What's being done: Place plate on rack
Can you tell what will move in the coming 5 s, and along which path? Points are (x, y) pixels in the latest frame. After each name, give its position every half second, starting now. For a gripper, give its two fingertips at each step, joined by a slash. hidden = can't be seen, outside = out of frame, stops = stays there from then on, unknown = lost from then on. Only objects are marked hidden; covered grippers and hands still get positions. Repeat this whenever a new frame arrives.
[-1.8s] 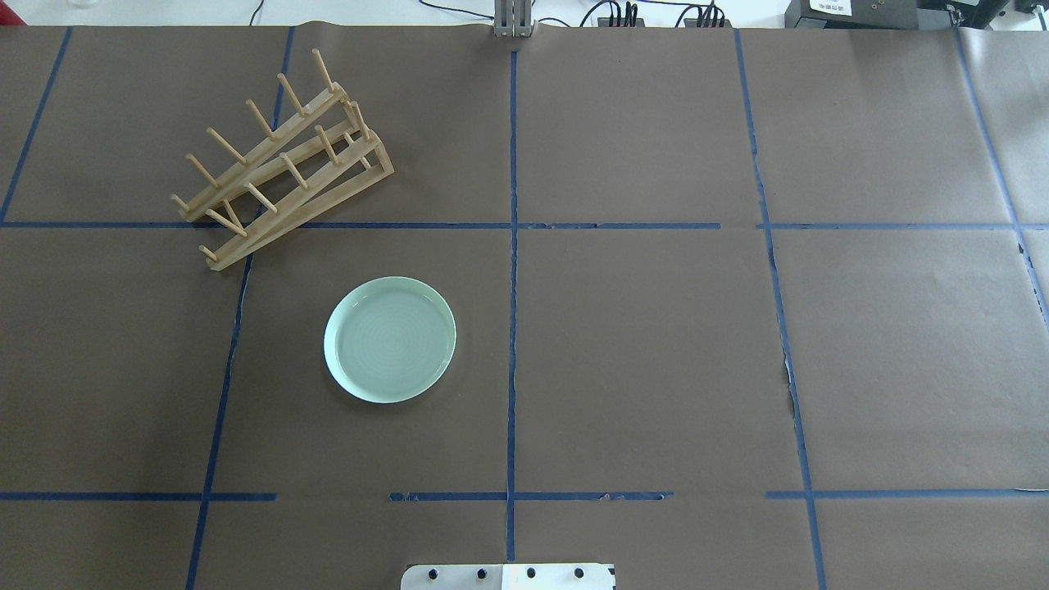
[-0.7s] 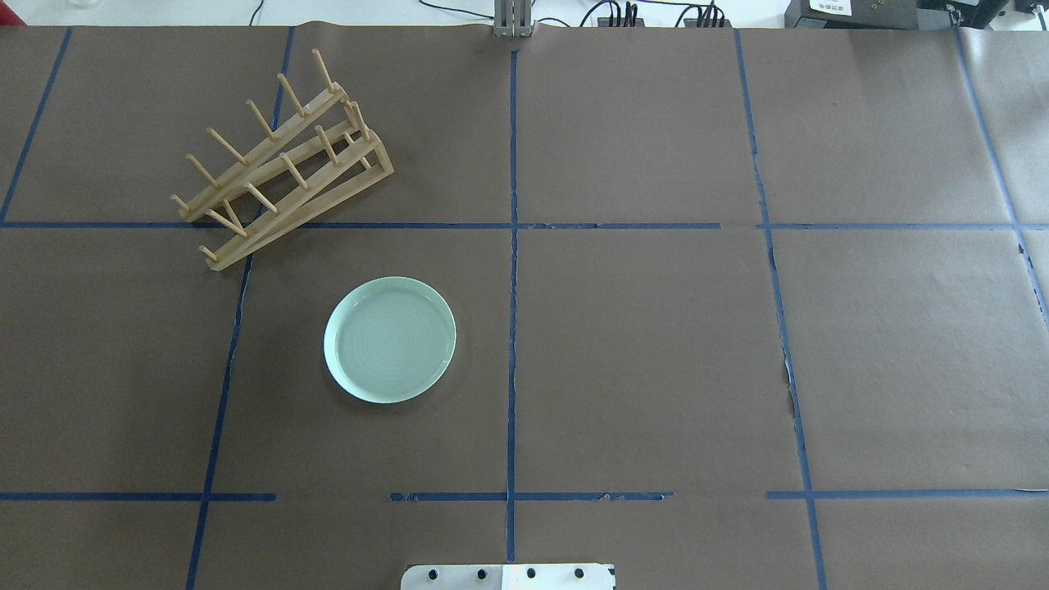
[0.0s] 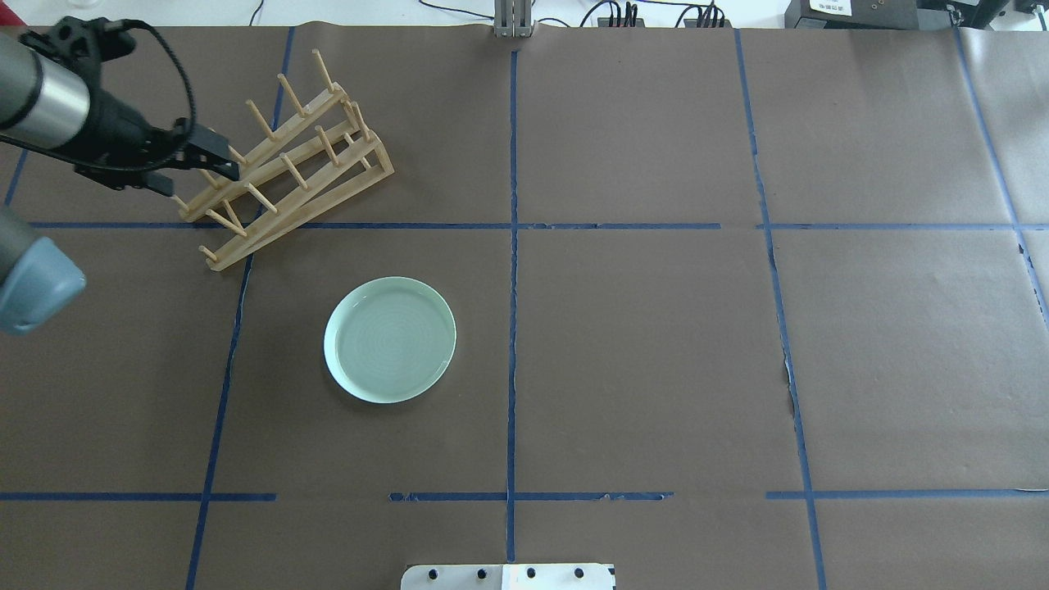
pale green plate: (390, 339) (390, 339) (390, 339) (390, 339) (390, 339) (390, 341) (385, 342) (384, 338) (410, 297) (430, 196) (404, 86)
robot's left gripper: (170, 187)/(231, 175) (329, 247)/(396, 228) (403, 280)/(463, 263) (422, 312)/(461, 303) (433, 318)/(455, 313) (437, 321)/(453, 318) (435, 323)/(446, 320) (440, 321)/(442, 321) (463, 279)/(464, 278) (497, 150)/(499, 149) outside

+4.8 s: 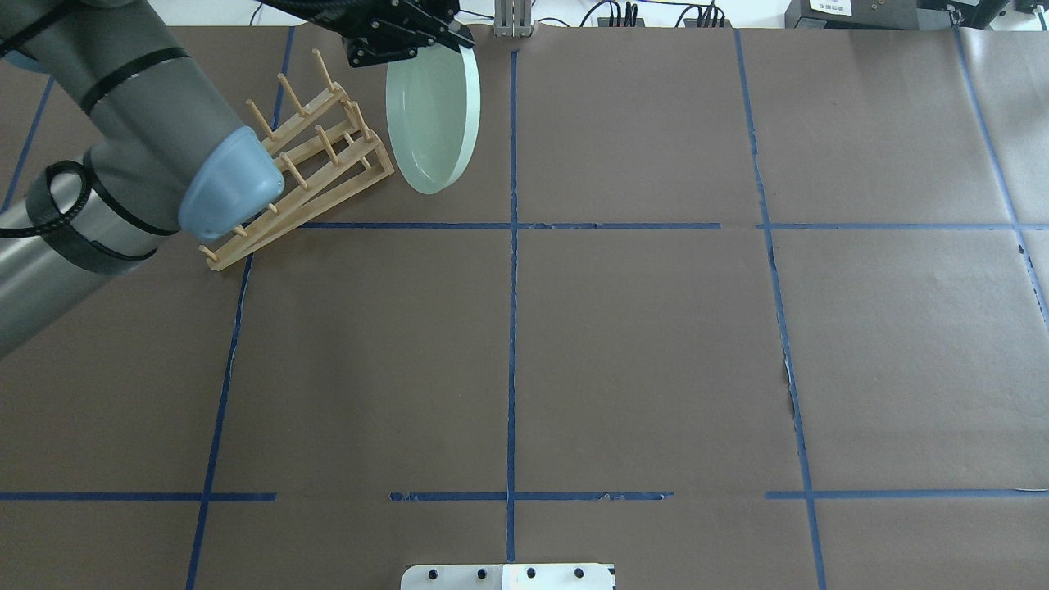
pale green plate: (433, 111) (359, 47) (306, 4) (302, 14) (297, 31) (290, 51) (304, 76) (317, 92) stops
robot's left gripper: (464, 40)/(465, 38) outside outside outside outside (274, 1)/outside (299, 35)/(299, 34) (295, 63)/(299, 45) (281, 97)/(299, 46) (193, 124)/(235, 88) (14, 158)/(78, 160)

